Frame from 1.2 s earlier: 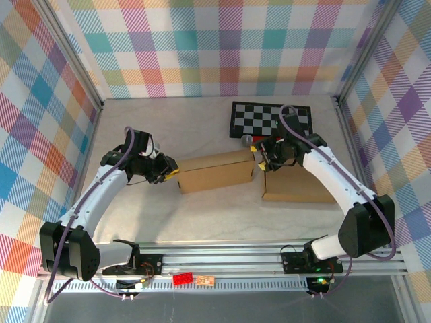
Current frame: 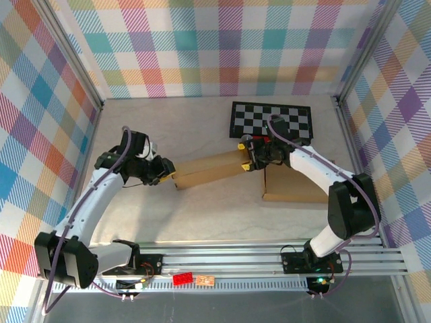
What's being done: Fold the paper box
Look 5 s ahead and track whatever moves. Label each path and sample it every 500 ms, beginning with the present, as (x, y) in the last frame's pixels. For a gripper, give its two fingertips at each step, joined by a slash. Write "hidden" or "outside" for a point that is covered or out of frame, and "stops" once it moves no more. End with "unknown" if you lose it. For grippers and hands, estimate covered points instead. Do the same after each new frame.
brown cardboard box: (212, 169) (196, 172) (193, 175) stops
robot's left gripper: (168, 175)/(174, 172) (153, 157)/(159, 153) (152, 158)/(158, 154) (158, 168)/(165, 163) (161, 166)/(167, 162) (169, 166)/(174, 163) (170, 160)/(177, 157) (146, 157)/(166, 145) (111, 183)/(136, 171) (118, 182)/(143, 176) (126, 170)/(149, 165)
robot's right gripper: (239, 150)/(242, 164) (224, 151)/(228, 162) (224, 155)/(235, 172) (226, 156)/(239, 169) (220, 160)/(230, 170) (221, 159)/(225, 164) (224, 153)/(233, 164) (264, 146)/(282, 160) (308, 181)/(334, 191) (293, 182)/(318, 185) (291, 165)/(314, 169)

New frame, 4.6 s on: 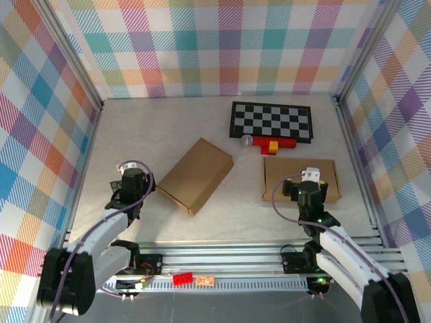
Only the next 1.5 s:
robot's left gripper: (120, 181)/(145, 175) (127, 167)/(150, 162) (131, 163)/(153, 159) (132, 161)/(154, 157)
robot's right gripper: (291, 179)/(316, 181) (292, 161)/(315, 165) (292, 158)/(314, 160) (289, 150)/(311, 152)

